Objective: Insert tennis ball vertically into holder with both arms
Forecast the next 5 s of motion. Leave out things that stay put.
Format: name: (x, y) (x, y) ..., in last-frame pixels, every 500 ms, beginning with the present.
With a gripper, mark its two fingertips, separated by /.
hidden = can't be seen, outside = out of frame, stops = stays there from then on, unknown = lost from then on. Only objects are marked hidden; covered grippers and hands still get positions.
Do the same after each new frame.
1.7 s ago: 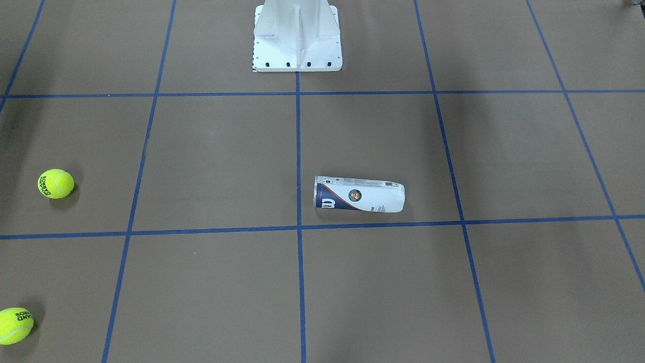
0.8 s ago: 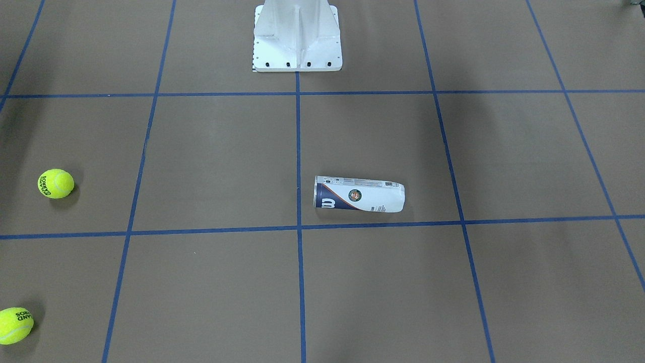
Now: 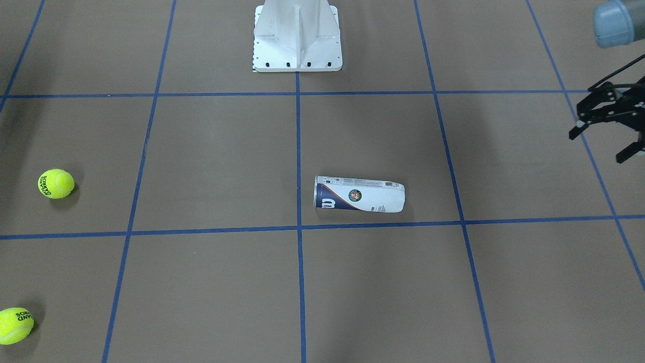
robot's left gripper: (616, 160)/(572, 138) (496, 187)/(461, 156) (373, 183)/(352, 148) (334, 185)/(326, 149) (317, 194)/(316, 161) (312, 195)/(312, 163) (307, 203)/(309, 172) (310, 205)/(311, 174) stops

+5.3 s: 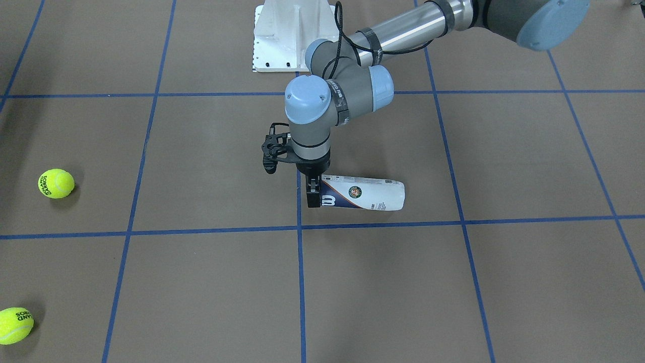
white tennis ball can: (360, 193) (357, 191) (354, 189) (336, 185) (301, 179) (295, 172) (310, 169) stops
robot's left gripper: (315, 204)/(315, 173) (314, 202)/(315, 173) (308, 198)/(309, 173) (279, 186)/(276, 160) (252, 179)/(239, 149) (287, 168)/(265, 135) (318, 160)/(292, 127) (321, 167)/(297, 136) stops

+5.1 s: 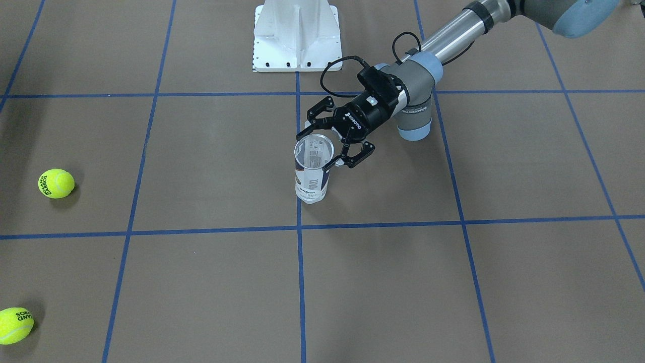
robot's left gripper: (322, 167)/(299, 139) (324, 168)/(300, 141) (328, 168)/(300, 136) (323, 158)/(295, 124) (350, 150)/(319, 116) (392, 159)/(362, 127) (387, 171)/(359, 143) (369, 165)/(344, 137) (352, 164)/(329, 137) (348, 170)/(323, 144) (347, 170)/(323, 144)
robot's right gripper: outside outside outside outside outside outside outside outside outside outside (66, 168)/(28, 165)

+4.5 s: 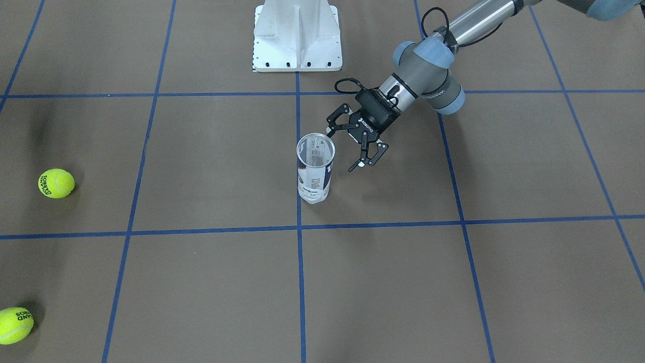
robot's left gripper: (348, 170)/(323, 144) (347, 170)/(323, 144) (348, 171)/(324, 146) (349, 172)/(324, 147) (350, 173)/(326, 148) (352, 174)/(328, 149) (353, 176)/(329, 151) (353, 176)/(329, 151) (351, 175)/(327, 150) (341, 177)/(317, 152) (336, 183)/(310, 159)
robot's right gripper: outside (66, 168)/(29, 165) (79, 166)/(40, 166) (65, 173)/(23, 176) (64, 182)/(22, 185) (73, 184)/(33, 188) (76, 181)/(37, 185) (78, 182)/(44, 185) (78, 180)/(49, 184) (77, 182)/(47, 188) (87, 183)/(56, 189)

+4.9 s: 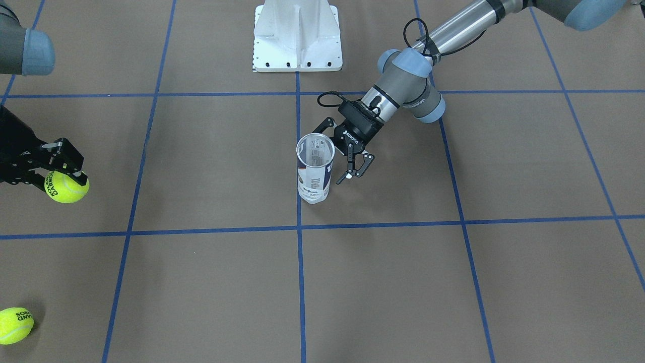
yellow tennis ball: (66, 186) (71, 183) (76, 180) (76, 180) (77, 180) (82, 177) (100, 171) (148, 160) (209, 140) (255, 132) (287, 134)
robot's left gripper: (336, 182)/(310, 158) (336, 184)/(309, 160) (330, 182)/(303, 159) (324, 185)/(297, 163) (325, 187)/(298, 165) (323, 188)/(295, 165) (318, 193)/(289, 172) stops
robot's right gripper: (85, 183)/(55, 189) (93, 180)/(63, 187) (94, 178)/(64, 186) (95, 178)/(64, 186) (96, 178)/(65, 186) (100, 175)/(69, 184) (109, 171)/(79, 180) (163, 159)/(133, 168) (223, 138)/(193, 148) (293, 125)/(261, 136) (326, 135)/(293, 143)

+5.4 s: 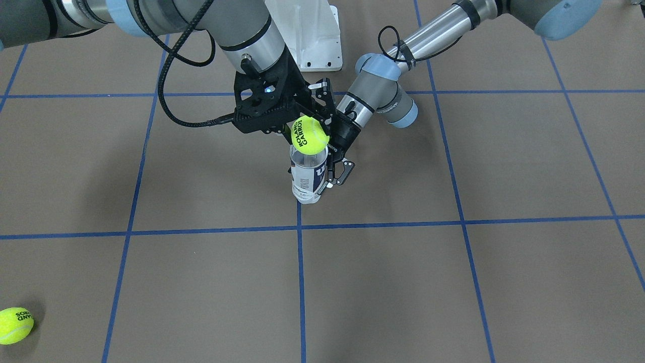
yellow tennis ball: (309, 135) (305, 139) (306, 144) (308, 150) (308, 152) (309, 152) (309, 153) (309, 153) (309, 160) (309, 169) (308, 174)
robot's right gripper: (328, 137)/(296, 145) (322, 142)/(291, 148) (324, 142)/(293, 148) (328, 137)/(286, 146) (329, 136)/(286, 143) (330, 134)/(286, 142) (318, 143)/(296, 147) (305, 148)/(305, 148) stops

